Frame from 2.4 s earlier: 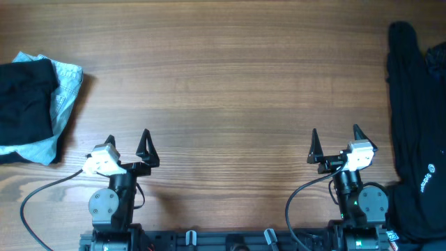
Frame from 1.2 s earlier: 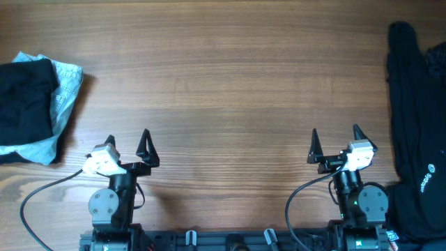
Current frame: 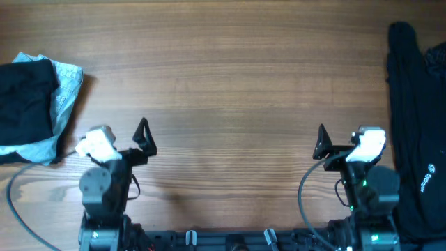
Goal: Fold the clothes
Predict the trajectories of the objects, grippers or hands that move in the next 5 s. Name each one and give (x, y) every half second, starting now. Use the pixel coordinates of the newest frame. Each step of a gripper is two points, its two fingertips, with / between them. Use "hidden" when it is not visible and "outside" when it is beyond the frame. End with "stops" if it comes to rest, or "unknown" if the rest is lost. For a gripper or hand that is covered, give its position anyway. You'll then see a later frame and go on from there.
black polo shirt with white logo: (422, 139) (417, 132) (412, 125) (389, 117) (293, 112) (293, 113) (274, 110) (197, 100) (188, 101) (188, 113) (185, 116)
robot's left gripper: (110, 127)/(144, 120) (118, 118)/(151, 109) (118, 118)/(151, 109) (118, 118)/(151, 109) (118, 117)/(151, 108) (187, 120)/(212, 114) (260, 145)/(260, 145) (115, 87)/(126, 68) (155, 159)/(178, 139) (149, 168)/(149, 168) (113, 158)/(113, 158)
robot's right gripper: (321, 126)/(359, 127) (361, 137)/(389, 164) (397, 183)/(402, 193) (359, 112)/(360, 112) (219, 94)/(244, 89) (322, 108)/(352, 123) (322, 113)/(352, 128) (322, 113)/(352, 129) (314, 114)/(343, 127) (310, 118)/(336, 130) (275, 150)/(298, 162)

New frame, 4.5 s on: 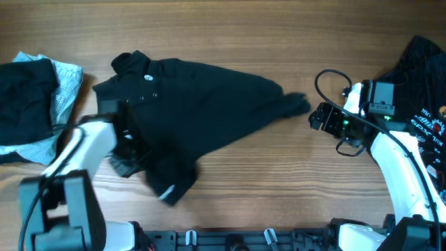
black polo shirt with white logo: (188, 113) (185, 116) (181, 117) (195, 63) (206, 66) (217, 72) (229, 77) (240, 82) (238, 78) (230, 87) (218, 106)
robot's left gripper: (149, 168)/(149, 168) (113, 158)/(113, 158) (113, 157)/(113, 157) (87, 43)/(87, 43) outside outside (160, 123)/(160, 123) (174, 106)/(174, 106) (160, 82)/(175, 68) (151, 117)/(154, 115) (120, 148)/(123, 146)
robot's right gripper: (310, 118)/(336, 130) (275, 150)/(298, 162) (269, 147)/(271, 148) (321, 41)/(322, 41) (375, 2)/(376, 2) outside (351, 111)/(352, 111) (335, 89)/(337, 90) (320, 62)/(349, 72) (318, 99)/(332, 104) (316, 127)/(328, 131)

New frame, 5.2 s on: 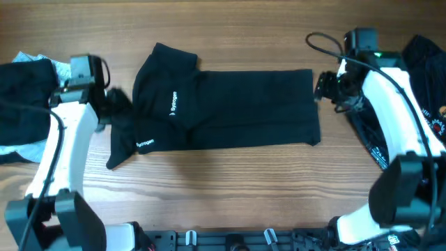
black polo shirt with white logo: (216, 108) (216, 108) (216, 110) (217, 114) (217, 122) (217, 129) (218, 129) (218, 129) (219, 129) (222, 128) (211, 128)
robot's left gripper: (107, 124)/(128, 110) (146, 66)/(164, 61) (152, 67)/(152, 67) (151, 78)/(151, 78) (153, 99)/(153, 99) (139, 136)/(153, 130) (150, 111)/(155, 109) (136, 134)/(136, 134) (114, 136)/(136, 121) (110, 135)/(134, 118) (110, 135)/(134, 118)
robot's right gripper: (318, 97)/(340, 104) (313, 92)/(339, 100) (310, 83)/(330, 89) (303, 68)/(309, 70) (330, 88)/(330, 88) (331, 120)/(344, 123) (315, 110)/(327, 113) (315, 109)/(327, 112) (310, 114)/(332, 117) (310, 128)/(311, 129) (271, 115)/(272, 115)

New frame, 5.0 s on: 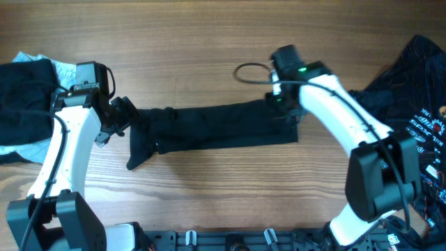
black polo shirt with white logo: (211, 128) (206, 128) (204, 127) (203, 127) (202, 127) (203, 128) (201, 127) (197, 124) (197, 123) (168, 99) (48, 93)
robot's left gripper: (110, 135)/(134, 118) (109, 136)/(135, 117) (131, 143)/(154, 129) (103, 122)/(103, 122) (221, 114)/(229, 114) (172, 90)/(184, 86) (169, 126)/(179, 122) (152, 112)/(177, 103) (173, 104)/(194, 107) (168, 97)/(169, 97) (23, 79)/(24, 79)
robot's right gripper: (277, 114)/(279, 114) (236, 122)/(259, 117) (261, 113)/(287, 112) (292, 101)/(319, 105) (298, 101)/(325, 104) (248, 109)/(262, 104) (203, 128)/(216, 125) (253, 87)/(279, 86) (256, 93)/(284, 93) stops

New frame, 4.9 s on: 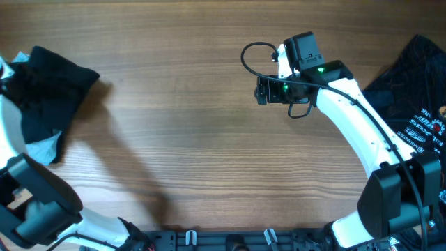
black polo shirt with white logo: (50, 92) (31, 100) stops
robot's left gripper: (32, 79)/(33, 78) outside (65, 85)/(69, 79) (67, 113)/(68, 96) (111, 74)/(138, 61) (122, 134)/(156, 124) (109, 141)/(146, 136) (109, 141)/(147, 136) (109, 141)/(147, 136) (109, 141)/(147, 136) (114, 153)/(149, 148)
robot's right gripper: (256, 94)/(284, 93) (256, 94)/(284, 94) (256, 94)/(284, 94) (256, 95)/(284, 95) (270, 88)/(301, 92) (313, 100)/(347, 108) (333, 109)/(371, 117) (316, 129)/(355, 123) (302, 135)/(340, 124) stops

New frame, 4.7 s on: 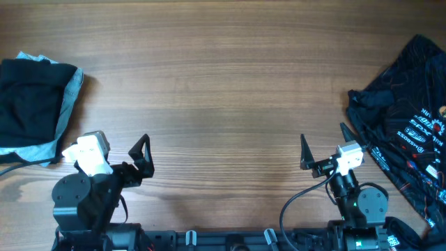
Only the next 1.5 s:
robot's left gripper: (109, 141)/(147, 136) (119, 142)/(152, 139) (117, 134)/(151, 132) (117, 134)/(151, 132)

